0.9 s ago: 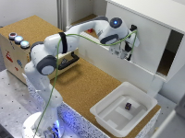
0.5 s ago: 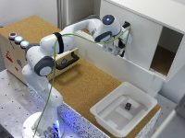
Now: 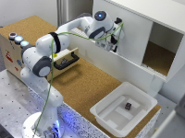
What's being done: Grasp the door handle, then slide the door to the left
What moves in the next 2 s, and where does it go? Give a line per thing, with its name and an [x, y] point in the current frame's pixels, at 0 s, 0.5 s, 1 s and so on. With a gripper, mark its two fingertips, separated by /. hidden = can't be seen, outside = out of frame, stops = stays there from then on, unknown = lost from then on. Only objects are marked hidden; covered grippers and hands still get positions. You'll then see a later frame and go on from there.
white sliding door with black handle: [120, 29] [110, 25] [105, 22] [96, 18] [93, 17]
gripper: [114, 35]/[112, 34] [105, 31]/[102, 30] [101, 29]/[98, 28] [87, 26]/[84, 25] [76, 26]/[73, 25]

